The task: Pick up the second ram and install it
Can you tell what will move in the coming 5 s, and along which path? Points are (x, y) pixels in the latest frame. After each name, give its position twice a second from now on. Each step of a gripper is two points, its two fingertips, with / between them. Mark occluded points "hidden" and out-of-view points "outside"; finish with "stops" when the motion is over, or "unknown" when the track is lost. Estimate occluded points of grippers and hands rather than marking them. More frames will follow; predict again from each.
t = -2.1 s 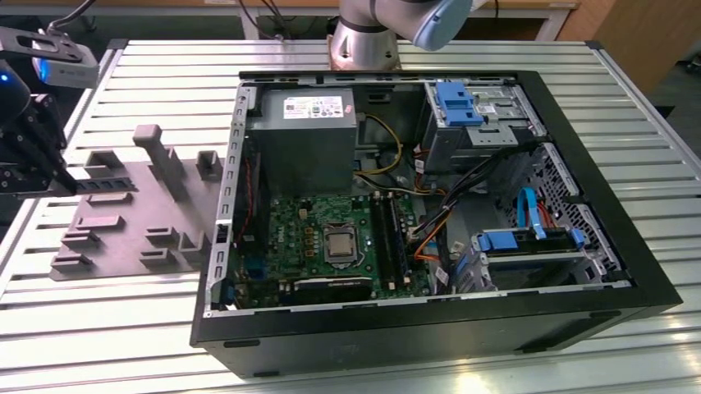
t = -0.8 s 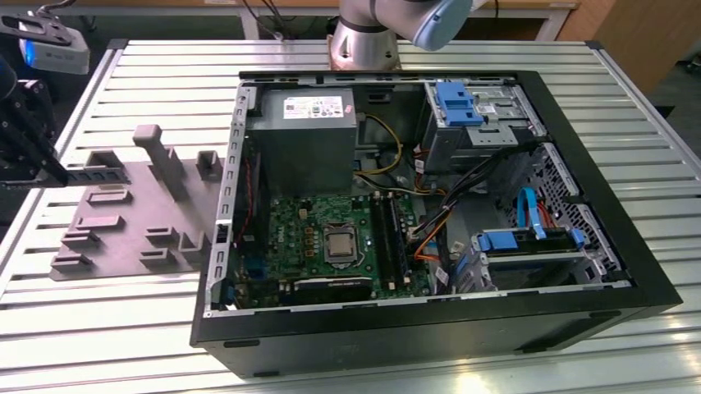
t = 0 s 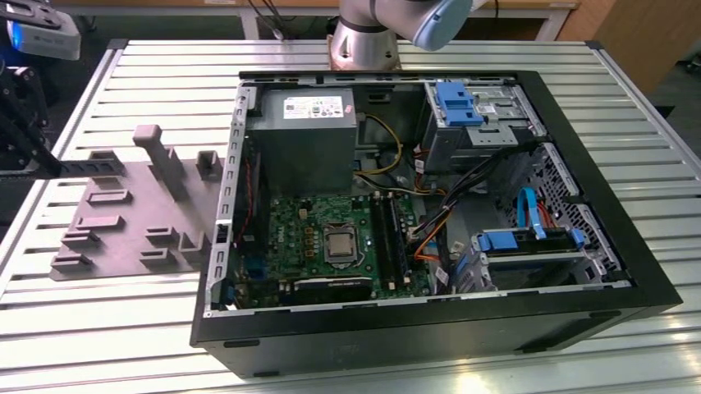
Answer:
RAM stick: (60, 169) (54, 163) (49, 157) (43, 151) (37, 145) (32, 139) (29, 135) stops
gripper: (59, 181)/(58, 185) (54, 176)/(53, 180) (49, 171)/(47, 174) (44, 165)/(42, 169) (39, 160)/(37, 164) (33, 155)/(32, 158) (28, 149)/(26, 153) stops

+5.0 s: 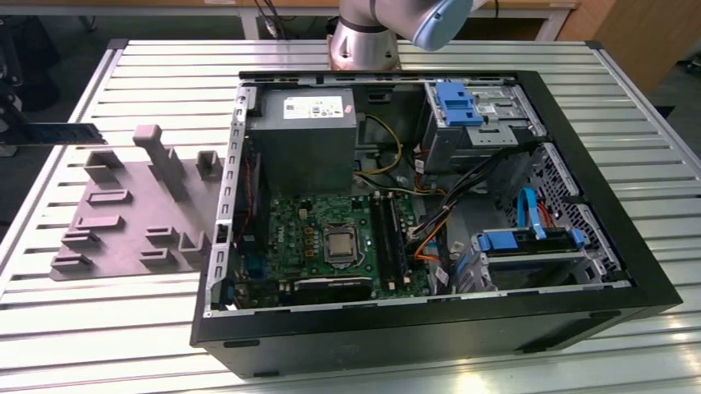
gripper: (33, 148)/(31, 152) (35, 148)/(32, 152) (36, 148)/(34, 152) (37, 148)/(35, 152) (38, 148)/(36, 152) (40, 148)/(38, 152) (41, 148)/(39, 152) (43, 148)/(41, 152) stops

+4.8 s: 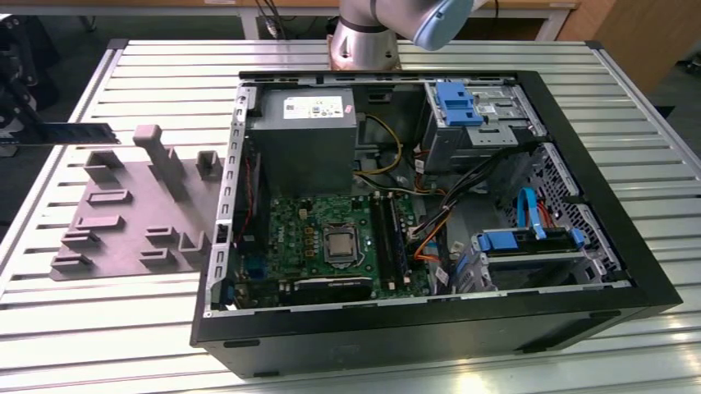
RAM stick: (47, 134) (49, 134) (50, 134) (52, 134) (54, 134) (55, 134) (56, 134) (58, 134) stops
gripper: (47, 148)/(45, 151) (48, 148)/(46, 151) (50, 148)/(48, 151) (52, 148)/(50, 151) (53, 148)/(51, 151) (55, 148)/(53, 151) (56, 148)/(54, 151) (58, 148)/(56, 151) stops

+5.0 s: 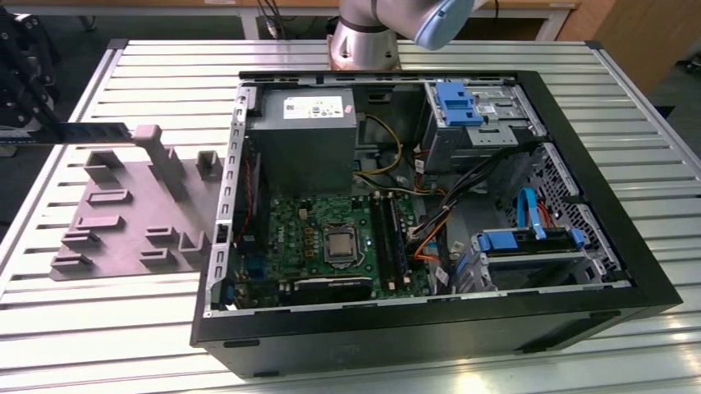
RAM stick: (62, 134) (65, 134) (67, 134) (68, 134) (70, 134) (72, 134) (74, 134) (76, 134) (79, 133) stops
gripper: (63, 147)/(61, 151) (64, 147)/(63, 151) (66, 147)/(65, 151) (68, 147)/(66, 151) (70, 147)/(69, 151) (73, 147)/(71, 151) (75, 147)/(73, 151) (77, 147)/(75, 151) (79, 147)/(77, 150) stops

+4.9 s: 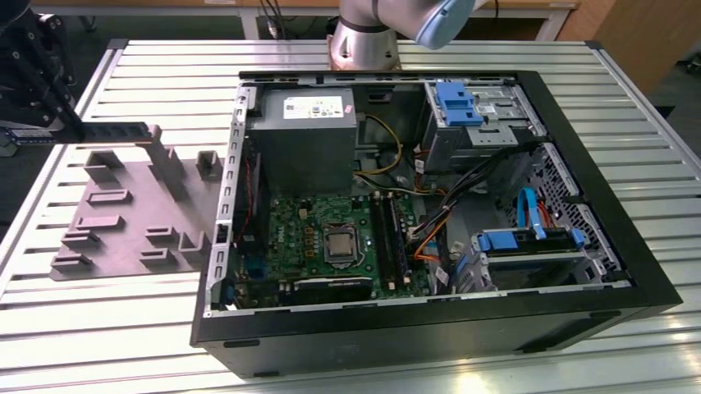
RAM stick: (83, 132) (86, 132) (87, 132) (90, 132) (93, 132) (95, 132) (98, 132) (101, 132) (105, 132) (109, 132) (113, 132)
gripper: (83, 147)/(81, 150) (85, 147)/(83, 150) (87, 147)/(86, 150) (90, 147)/(88, 150) (92, 146)/(91, 150) (95, 146)/(93, 150) (97, 146)/(96, 150) (100, 146)/(98, 150) (103, 146)/(101, 150) (108, 146)/(106, 149) (113, 146)/(111, 149)

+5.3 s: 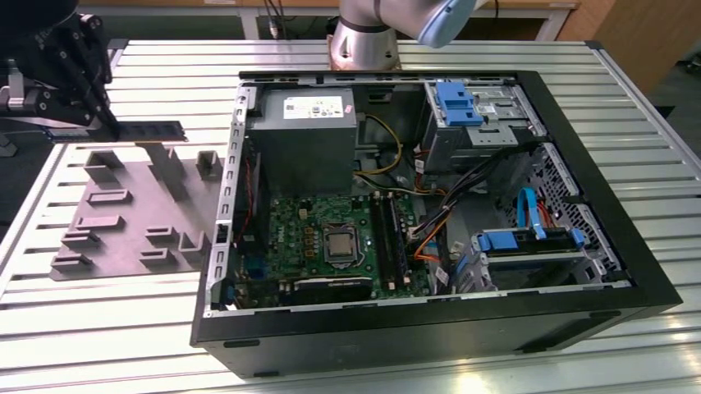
RAM stick: (116, 131) (123, 131) (129, 131) (137, 131) (149, 131) (161, 130) (173, 130) (184, 129) (196, 129) (206, 129) (211, 128)
gripper: (116, 146)/(115, 149) (121, 145)/(120, 149) (127, 145)/(125, 149) (136, 145)/(135, 148) (148, 145)/(147, 148) (163, 144)/(162, 148) (176, 144)/(175, 147) (186, 143)/(185, 147) (196, 143)/(195, 146) (206, 143)/(205, 146) (216, 142)/(215, 146)

